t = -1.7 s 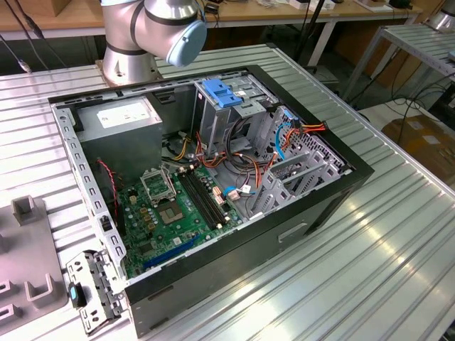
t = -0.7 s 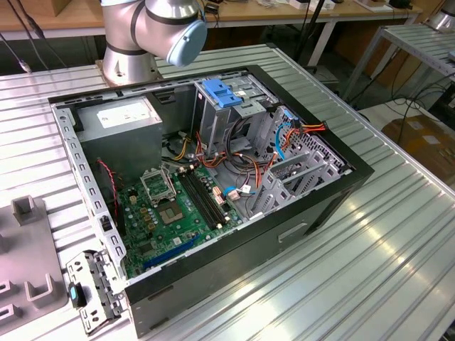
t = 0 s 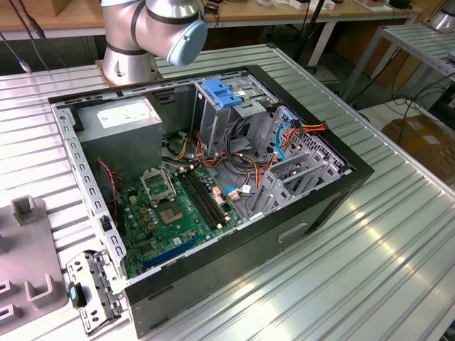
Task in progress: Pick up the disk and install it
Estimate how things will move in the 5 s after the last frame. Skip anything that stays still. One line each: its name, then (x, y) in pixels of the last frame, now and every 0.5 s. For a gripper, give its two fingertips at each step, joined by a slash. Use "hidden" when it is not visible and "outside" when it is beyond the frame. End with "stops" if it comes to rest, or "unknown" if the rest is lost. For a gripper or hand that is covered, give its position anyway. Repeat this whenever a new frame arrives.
hard disk in blue caddy: hidden hidden hidden hidden hidden hidden hidden (1, 120) (3, 108) (6, 95) (10, 83)

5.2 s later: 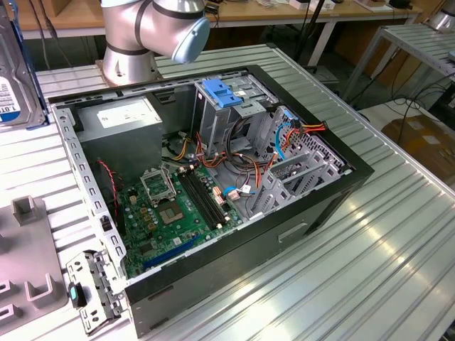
hard disk in blue caddy: (11, 78) (17, 74) (22, 70) (27, 68) (33, 67) (37, 67) (40, 66) (43, 65) (46, 65) stops
gripper: outside outside outside outside outside outside outside outside (1, 40)/(4, 54) stops

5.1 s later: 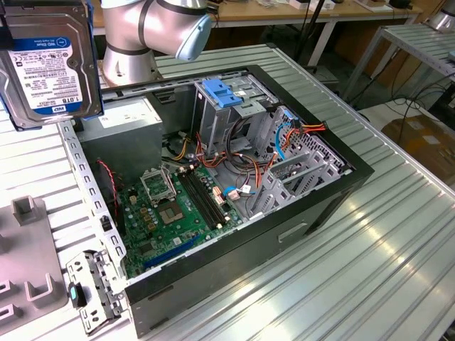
hard disk in blue caddy: (48, 65) (52, 64) (59, 63) (68, 61) (82, 59) (95, 58) (103, 57) (109, 57) (112, 58) stops
gripper: (3, 40)/(6, 54) (7, 40)/(11, 53) (17, 39)/(21, 52) (35, 37)/(40, 50) (52, 35)/(57, 48) (66, 34)/(71, 47) (75, 34)/(81, 46) (80, 34)/(87, 45) (84, 35)/(90, 47) stops

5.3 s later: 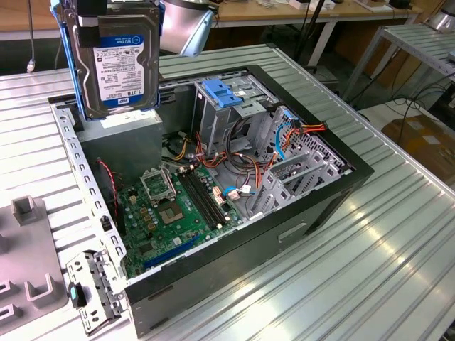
hard disk in blue caddy: (113, 59) (117, 59) (121, 58) (127, 57) (134, 57) (140, 56) (143, 56) stops
gripper: (85, 36)/(92, 48) (87, 36)/(94, 48) (94, 35)/(100, 47) (100, 35)/(107, 47) (108, 34)/(116, 46) (115, 34)/(122, 45) (118, 33)/(126, 45) (119, 33)/(127, 45) stops

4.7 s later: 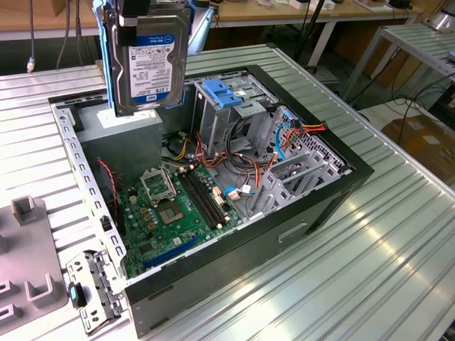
hard disk in blue caddy: (146, 58) (146, 58) (147, 59) (148, 61) (149, 62) (150, 63) (151, 64) (153, 65) (156, 65) (162, 64) (165, 64)
gripper: (120, 35)/(128, 47) (121, 36)/(129, 48) (122, 37)/(130, 49) (123, 38)/(131, 50) (124, 39)/(131, 51) (124, 40)/(132, 52) (125, 42)/(133, 54) (126, 43)/(135, 55) (131, 43)/(139, 55) (137, 43)/(145, 54) (142, 42)/(151, 54)

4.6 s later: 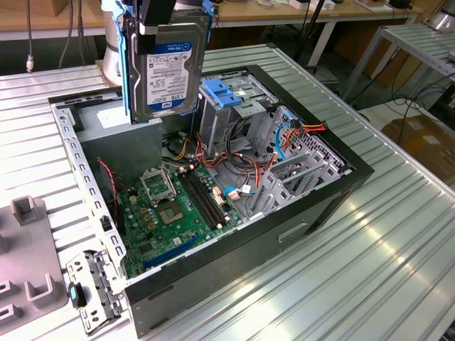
hard disk in blue caddy: (163, 64) (166, 64) (168, 65) (170, 67) (171, 68) (171, 69) (171, 69) (175, 73) (181, 78) (188, 82) (197, 82)
gripper: (139, 43)/(147, 54) (143, 42)/(151, 54) (144, 44)/(153, 56) (145, 46)/(154, 57) (146, 47)/(155, 59) (146, 47)/(155, 59) (146, 47)/(155, 59) (151, 52)/(160, 64) (155, 58)/(165, 71) (162, 61)/(172, 74) (175, 60)/(186, 72)

